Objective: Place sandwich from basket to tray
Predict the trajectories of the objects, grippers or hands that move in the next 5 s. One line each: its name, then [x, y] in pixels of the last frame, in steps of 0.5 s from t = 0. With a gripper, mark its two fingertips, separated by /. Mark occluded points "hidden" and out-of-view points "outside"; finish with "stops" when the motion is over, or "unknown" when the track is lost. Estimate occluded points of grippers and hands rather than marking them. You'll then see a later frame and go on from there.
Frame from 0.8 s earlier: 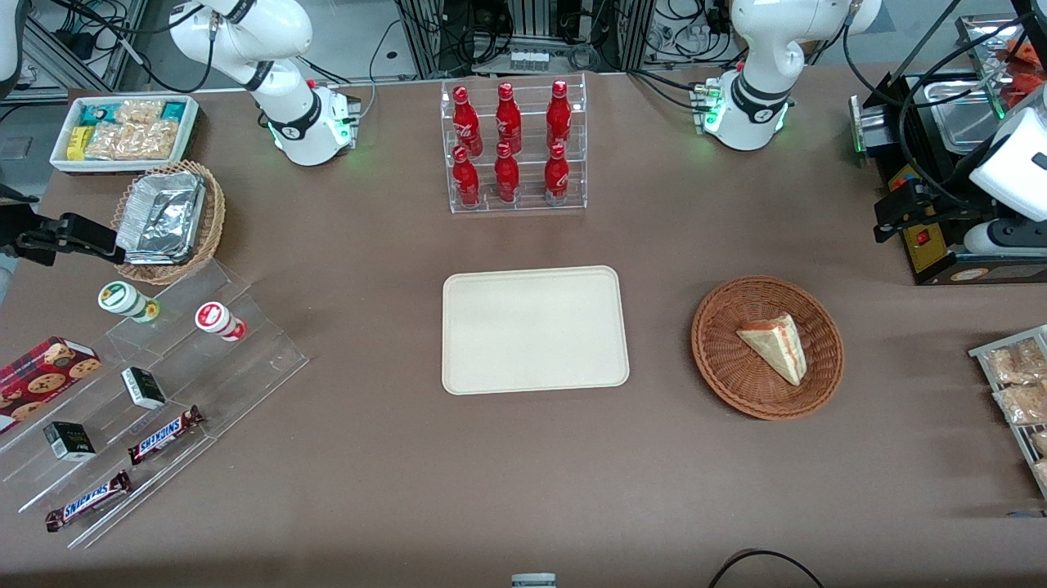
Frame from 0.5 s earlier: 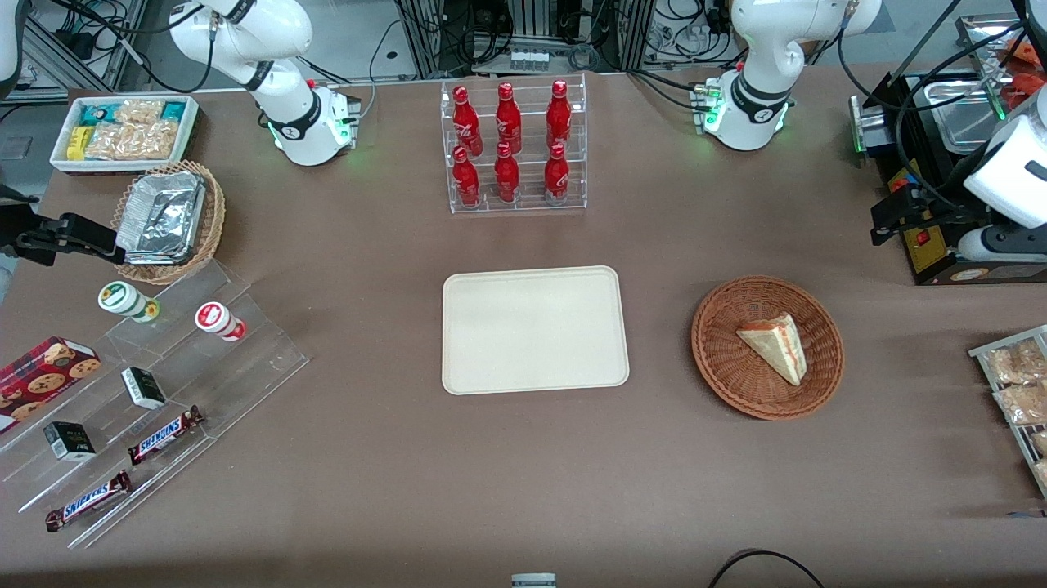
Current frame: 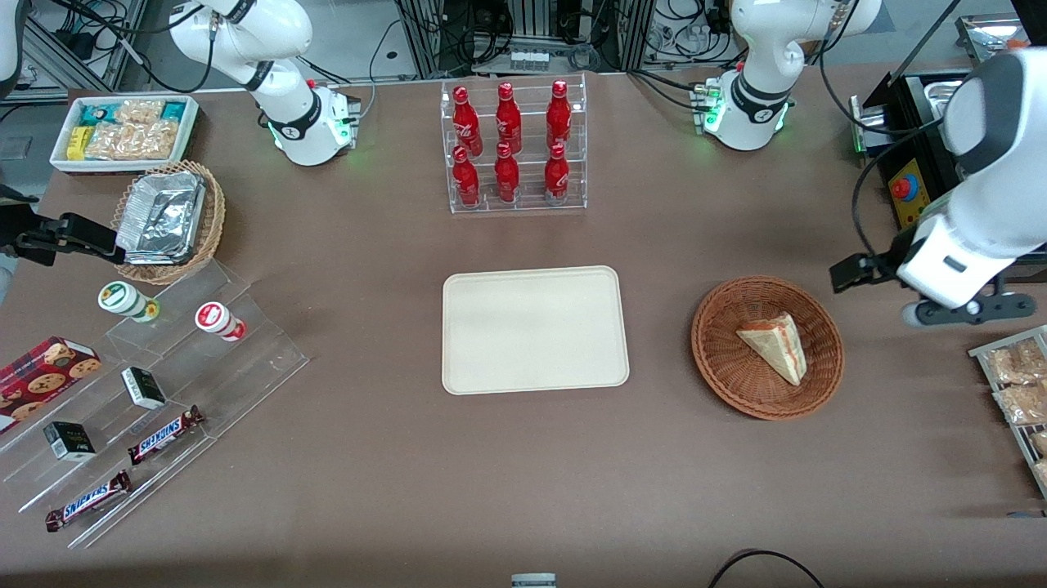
triangular sandwich: [775, 346] [775, 346] [775, 346] [775, 346] [775, 346] [775, 346] [774, 329] [663, 321] [581, 329] [536, 330] [525, 328]
gripper: [838, 286]/[900, 280] [803, 330]/[847, 307] [782, 334]/[814, 308] [774, 336]/[804, 310] [764, 342]/[791, 317] [772, 341]/[783, 330] [770, 318]/[778, 312] [650, 296]/[659, 293] [564, 305]/[572, 304] [531, 313]/[539, 312] [523, 311]/[532, 311]

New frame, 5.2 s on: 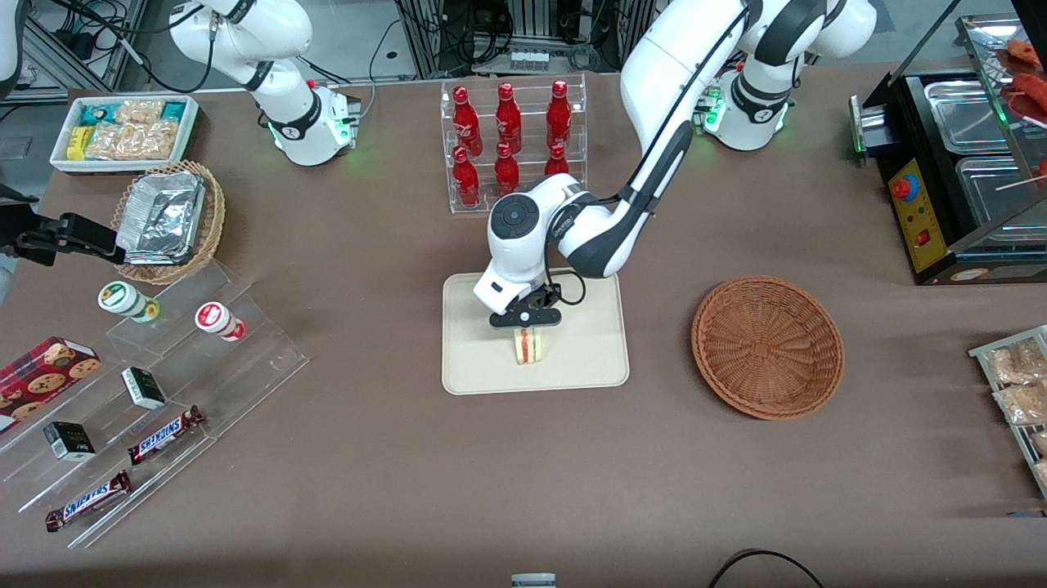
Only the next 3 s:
gripper: [520, 313]/[535, 312] [532, 305]/[581, 295] [677, 275]/[732, 253] [806, 231]/[868, 220] [906, 221]/[971, 216] [881, 233]/[951, 233] [866, 238]/[939, 240]

